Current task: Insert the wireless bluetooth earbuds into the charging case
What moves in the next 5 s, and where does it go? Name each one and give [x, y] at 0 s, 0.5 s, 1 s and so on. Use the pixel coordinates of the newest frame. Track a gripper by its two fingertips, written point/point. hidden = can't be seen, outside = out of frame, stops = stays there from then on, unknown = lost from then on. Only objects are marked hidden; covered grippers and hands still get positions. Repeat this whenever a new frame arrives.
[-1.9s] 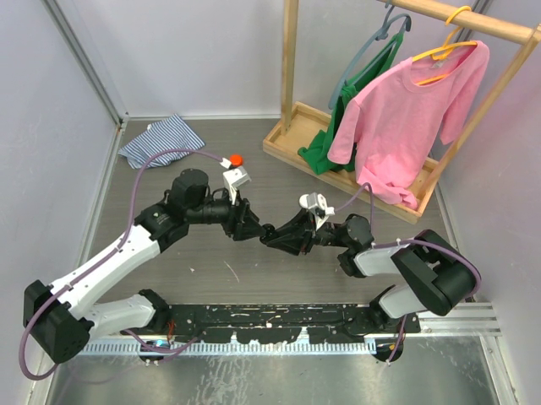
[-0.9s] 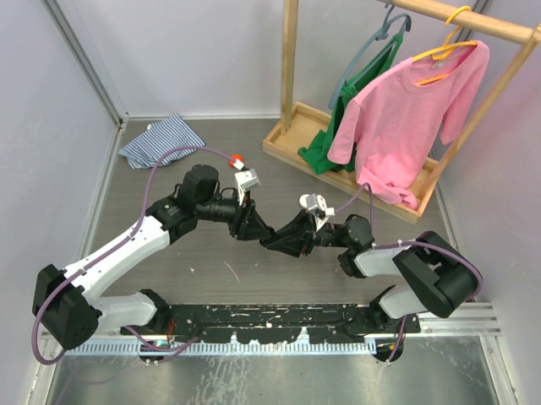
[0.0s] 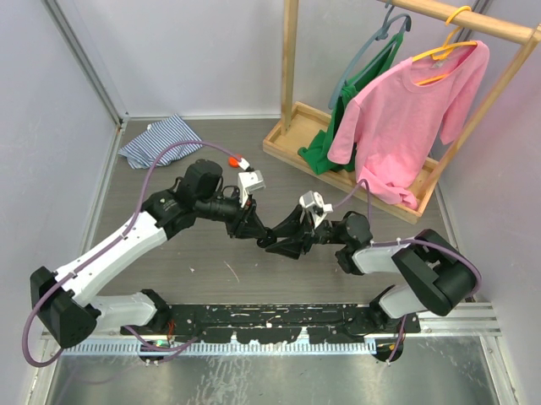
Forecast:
black charging case: [265, 240] [261, 243] [260, 241] [258, 240] [261, 232] [264, 226] [264, 225] [262, 228] stops
robot's left gripper: [264, 230]/[266, 234] [260, 234]/[262, 238] [260, 235]/[261, 239] [256, 230]/[261, 242] [236, 209]/[254, 229] [190, 199]/[218, 205] [151, 207]/[178, 203] [136, 211]/[153, 205] [140, 211]/[149, 207] [142, 215]/[149, 211] [145, 213]/[149, 211]
robot's right gripper: [266, 248]/[264, 234] [264, 251]/[262, 235] [261, 251]/[260, 241] [260, 249]/[259, 241] [261, 241]/[262, 233] [264, 234]/[265, 226] [263, 236]/[264, 228] [261, 238]/[263, 230] stops

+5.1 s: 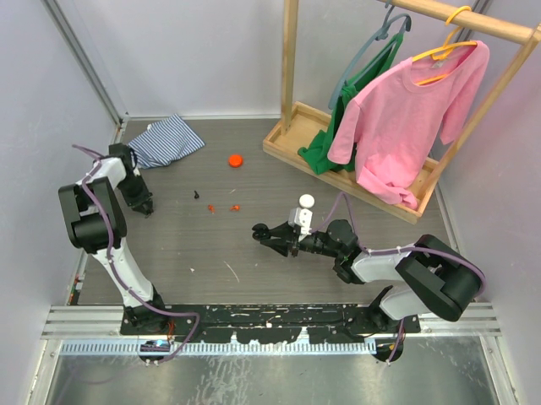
black charging case: [260, 231] [262, 229] [264, 222] [265, 213] [264, 207] stops
black earbud: [146, 214] [166, 198] [199, 194] [216, 187] [232, 191] [244, 199] [254, 203] hidden hidden hidden hidden
robot's left gripper: [148, 212]/[152, 210] [166, 194]/[169, 191] [199, 191]/[201, 189] [219, 185]/[220, 184] [229, 186]/[231, 184] [243, 193]/[244, 192] [253, 200]/[254, 199] [258, 202]/[259, 201] stops
robot's right gripper: [261, 241]/[263, 233] [261, 238]/[264, 230] [263, 231]/[266, 223] [263, 221]/[267, 213] [260, 215]/[265, 208] stops

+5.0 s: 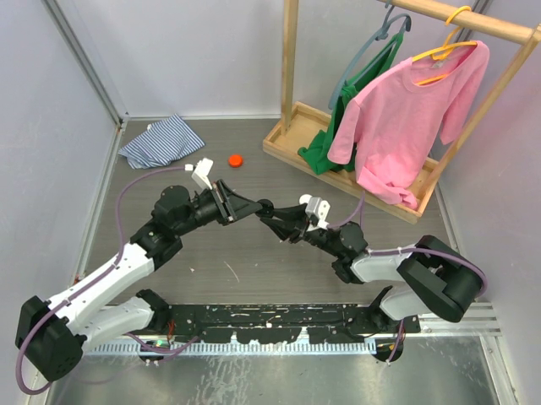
black charging case: [265, 208] [267, 208] [268, 209] [268, 209] [269, 209] [281, 208] [288, 212] stops
robot's left gripper: [257, 205]/[260, 204] [251, 206]/[257, 204] [250, 204]/[256, 203] [259, 203]/[261, 203] [261, 205]/[264, 204] [231, 199]/[244, 200] [205, 197]/[222, 195] [190, 192]/[205, 188] [194, 189]/[204, 187] [195, 194]/[203, 192] [203, 193]/[211, 192]
robot's right gripper: [261, 217]/[265, 209] [264, 216]/[267, 209] [265, 217]/[269, 209] [265, 218]/[269, 210] [266, 218]/[270, 210] [278, 215]/[283, 208] [284, 219]/[290, 212] stops

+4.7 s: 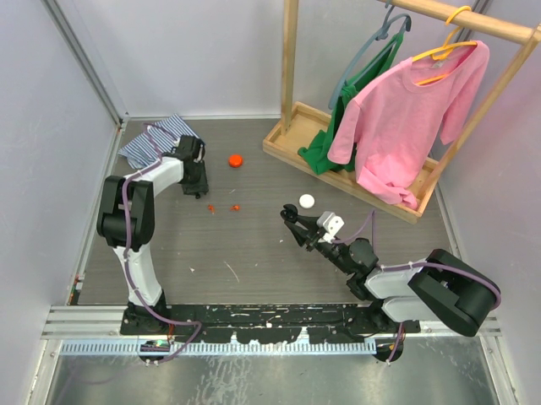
black earbud: [198, 196] [204, 197] [206, 199] [205, 202] [205, 204] [205, 205] hidden [205, 205] hidden hidden hidden
orange earbud: [211, 208] [211, 208] [211, 208] [211, 208] [211, 208] [211, 208] hidden [211, 208] [211, 210] [212, 216] [213, 220]
robot's left gripper: [198, 194]/[205, 192] [207, 195]/[215, 194] [208, 197]/[215, 196] [206, 200]/[215, 199] [209, 197]/[218, 196] [217, 203]/[226, 203] [213, 209]/[225, 208] [204, 197]/[217, 196] [208, 201]/[220, 200] [213, 210]/[224, 210] [213, 212]/[224, 212]

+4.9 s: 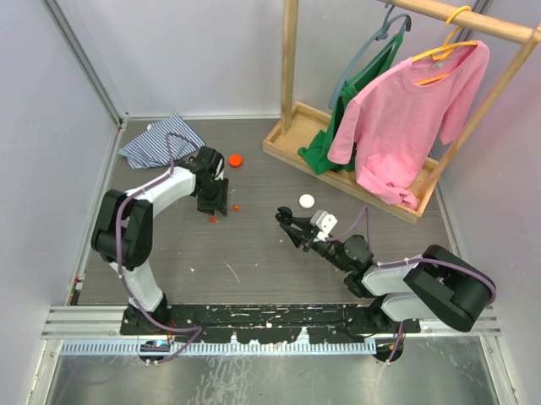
robot's left gripper: [214, 213]/[225, 213] [199, 206]/[211, 204] [202, 206]/[210, 205] [203, 206]/[210, 205] [205, 207]/[209, 207] [210, 198]/[213, 198] [226, 185]/[229, 186] [250, 190]/[254, 192] [274, 199]/[278, 201] [284, 206]/[288, 209] [287, 207]/[290, 209]

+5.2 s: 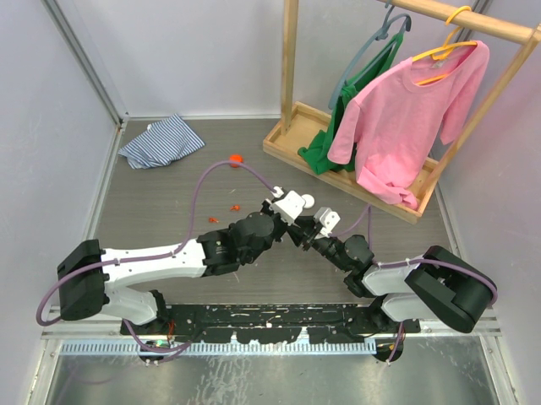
robot's left gripper: [287, 207]/[290, 210] [288, 208]/[291, 210] [287, 210]/[291, 213] [287, 214]/[292, 218] [282, 210]/[295, 222] [262, 200]/[280, 212] [256, 201]/[274, 211] [260, 206]/[277, 216] [268, 209]/[284, 219] [271, 209]/[288, 219] [258, 200]/[276, 209]

